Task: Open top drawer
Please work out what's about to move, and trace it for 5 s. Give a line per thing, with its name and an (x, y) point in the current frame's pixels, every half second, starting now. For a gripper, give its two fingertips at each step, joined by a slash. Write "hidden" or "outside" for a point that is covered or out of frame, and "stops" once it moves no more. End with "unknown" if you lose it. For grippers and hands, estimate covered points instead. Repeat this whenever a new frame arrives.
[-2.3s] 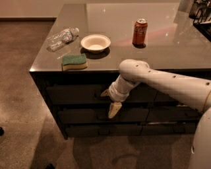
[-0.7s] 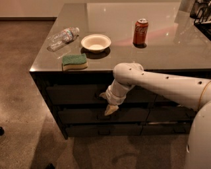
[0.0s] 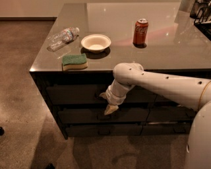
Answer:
robot gripper: (100, 96)/(105, 114) (100, 96)/(109, 120) (100, 96)/(113, 125) (100, 96)/(108, 118) (99, 96)/(105, 112) (99, 95)/(104, 109) (99, 95)/(105, 111) (99, 94)/(110, 117) (99, 94)/(113, 120) (99, 94)/(109, 115) (100, 95)/(104, 107)

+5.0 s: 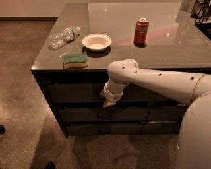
robot gripper: (100, 95)/(104, 107) (100, 95)/(104, 107) (100, 95)/(103, 105) (100, 95)/(103, 104) (100, 95)/(103, 104) (100, 94)/(103, 103) (100, 94)/(103, 102) (100, 93)/(103, 103) (100, 92)/(105, 107) (99, 92)/(107, 111) (98, 91)/(103, 105)

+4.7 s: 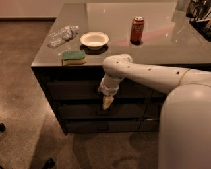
robot gripper: (98, 91)/(105, 109) (98, 91)/(102, 103) (98, 91)/(101, 101) (98, 91)/(101, 100) (98, 91)/(101, 100) (98, 91)/(101, 100) (98, 91)/(101, 100) (98, 91)/(101, 99) (98, 90)/(101, 99) (98, 89)/(104, 106) (98, 89)/(107, 110)

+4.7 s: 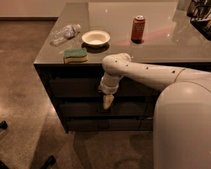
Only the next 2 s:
robot gripper: (98, 89)/(105, 109) (98, 89)/(107, 111) (98, 89)/(109, 113) (98, 89)/(110, 114) (98, 89)/(110, 114)

